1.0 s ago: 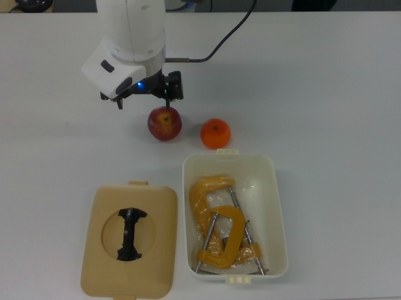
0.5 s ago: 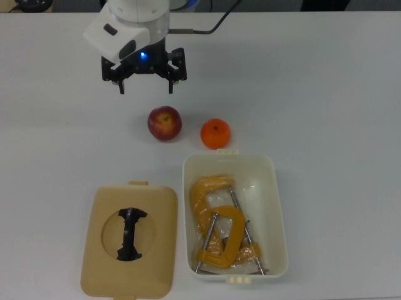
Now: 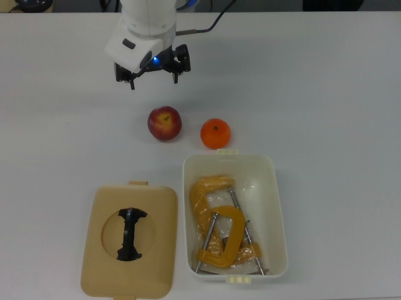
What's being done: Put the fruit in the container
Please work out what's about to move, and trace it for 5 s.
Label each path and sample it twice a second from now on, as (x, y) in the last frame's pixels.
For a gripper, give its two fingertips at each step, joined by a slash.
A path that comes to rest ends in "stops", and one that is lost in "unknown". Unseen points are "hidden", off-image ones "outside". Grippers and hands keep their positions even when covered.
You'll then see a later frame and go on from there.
red apple: (165, 124) (165, 124) (163, 125) (163, 125) (159, 131) (196, 148) (212, 214) (217, 234) (223, 224) stops
gripper: (134, 87)/(174, 81) (139, 109)/(176, 103) (145, 124)/(180, 117) (147, 129)/(178, 122) (141, 135)/(176, 129) (173, 155)/(213, 150) (188, 156)/(233, 151) (180, 114)/(220, 108) (201, 113)/(236, 105) (197, 125)/(229, 116) (199, 137)/(228, 129)

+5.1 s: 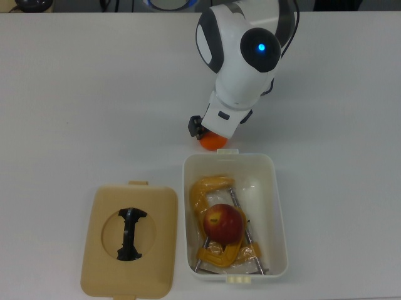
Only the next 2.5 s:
orange tangerine: (213, 136) (214, 135) (209, 140) (214, 174) (206, 192) (206, 192)
gripper: (200, 137)/(227, 130) (200, 136)/(228, 130) (190, 139)/(225, 134) (197, 167)/(235, 164) (182, 129)/(225, 128) (153, 100)/(196, 100)

